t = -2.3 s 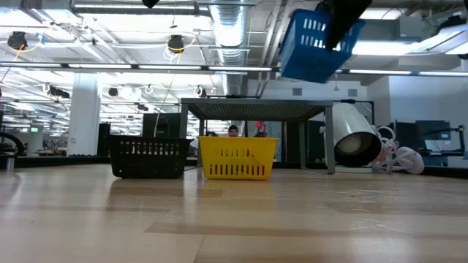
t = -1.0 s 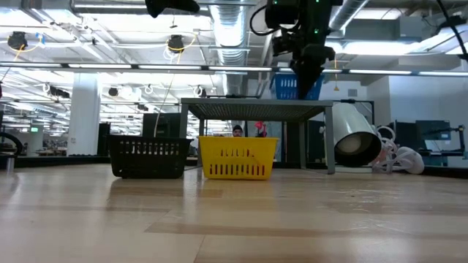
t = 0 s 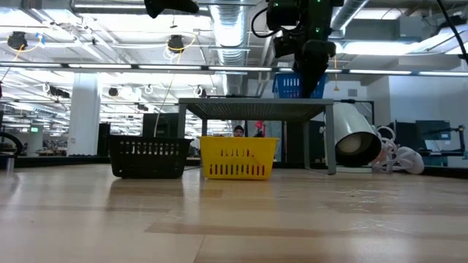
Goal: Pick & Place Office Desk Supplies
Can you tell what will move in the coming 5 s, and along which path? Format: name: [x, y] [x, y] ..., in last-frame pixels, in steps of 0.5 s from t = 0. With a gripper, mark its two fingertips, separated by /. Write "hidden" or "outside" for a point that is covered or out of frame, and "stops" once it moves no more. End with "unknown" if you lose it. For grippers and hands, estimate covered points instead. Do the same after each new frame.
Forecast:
robot's left gripper: [197, 12]/outside [197, 12]/outside [197, 12]/outside [197, 12]/outside [197, 12]/outside [197, 10]/outside outside outside outside stops
robot's right gripper: [303, 100]/[302, 101] [297, 86]/[296, 89] [301, 85]/[301, 89] [296, 71]/[296, 76] [299, 47]/[298, 54] [278, 5]/[276, 18] [253, 3]/[252, 18] [231, 39]/[233, 51] [232, 80]/[235, 90] [234, 115]/[238, 123] [239, 144]/[242, 148]

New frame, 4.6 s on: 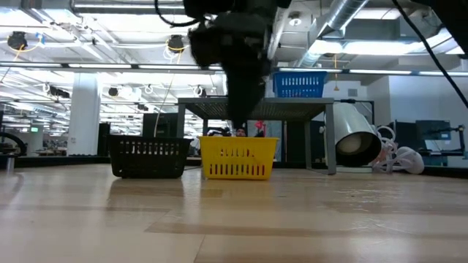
yellow plastic basket: [238, 157] [238, 157] [238, 157] [239, 156] [241, 151] [244, 129] [247, 107] [244, 86] [241, 64] [241, 69] [244, 76]
robot's right gripper: [237, 122]/[240, 129] [237, 146]/[241, 150] [236, 157]/[240, 160] [247, 176]/[249, 178] [252, 175]/[252, 175] [261, 151]/[261, 151] [266, 106]/[266, 106] [261, 43]/[261, 43] [251, 58]/[251, 58] [243, 73]/[243, 73] [248, 81]/[248, 81]

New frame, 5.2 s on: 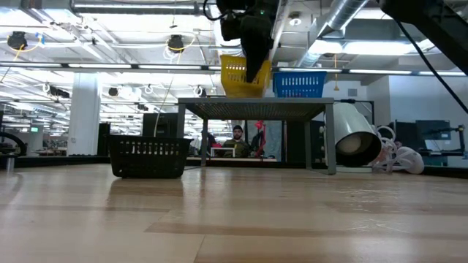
robot's right gripper: [249, 82]/[249, 82] [250, 85]/[250, 85] [251, 86]/[251, 86] [254, 86]/[254, 86] [255, 86]/[255, 86] [255, 86]/[255, 87] [255, 86]/[255, 88] [255, 84]/[256, 87] [254, 82]/[256, 87] [252, 77]/[255, 83] [251, 69]/[255, 76]

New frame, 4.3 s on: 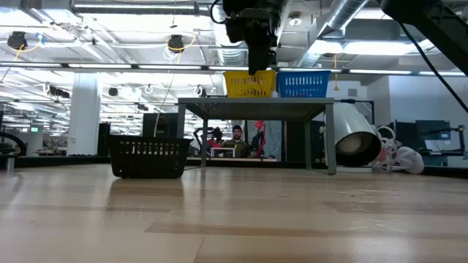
black plastic basket: [149, 156] [149, 156] [149, 156] [149, 156] [149, 156] [149, 156] [149, 156] [149, 156] [147, 151] [146, 152] [143, 148]
robot's left gripper: outside outside outside outside [161, 3]/outside [161, 93]/[156, 84] [164, 114]/[159, 104] [167, 152]/[162, 151] [167, 159]/[165, 160] [157, 164]/[156, 164] [158, 137]/[158, 137]
robot's right gripper: [251, 76]/[254, 82] [251, 73]/[255, 80] [249, 62]/[253, 69] [243, 27]/[248, 36] outside outside outside outside outside outside outside

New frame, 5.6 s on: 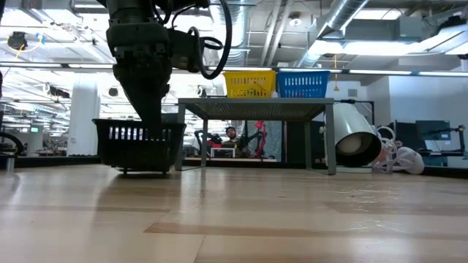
black plastic basket: [140, 145] [138, 156] [137, 150] [139, 152] [134, 150] [118, 143] [101, 135] [100, 119] [101, 101] [100, 85] [112, 69]
robot's left gripper: [157, 135]/[157, 134] [148, 150]/[147, 149] [150, 160]/[147, 159] [146, 163]/[145, 163] [145, 152]/[145, 152] [130, 124]/[130, 124] [115, 115]/[115, 115] [113, 98]/[113, 98] [106, 87]/[106, 87] [112, 68]/[112, 68] [119, 49]/[119, 49]

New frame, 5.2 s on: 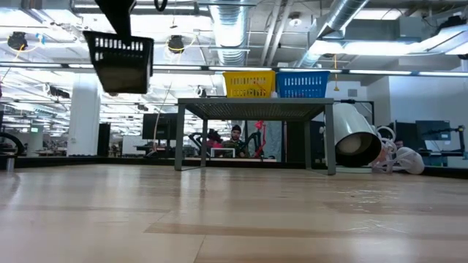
black plastic basket: [121, 62] [154, 61] [183, 73] [197, 78] [200, 81] [202, 83] stops
robot's left gripper: [127, 46]/[127, 46] [155, 45]/[155, 45] [183, 57]/[183, 57] [199, 66]/[199, 66] [202, 66]/[202, 66] [208, 75]/[208, 75] [208, 75]/[208, 75] [208, 74]/[207, 76] [209, 68]/[208, 71] [207, 42]/[207, 40] outside

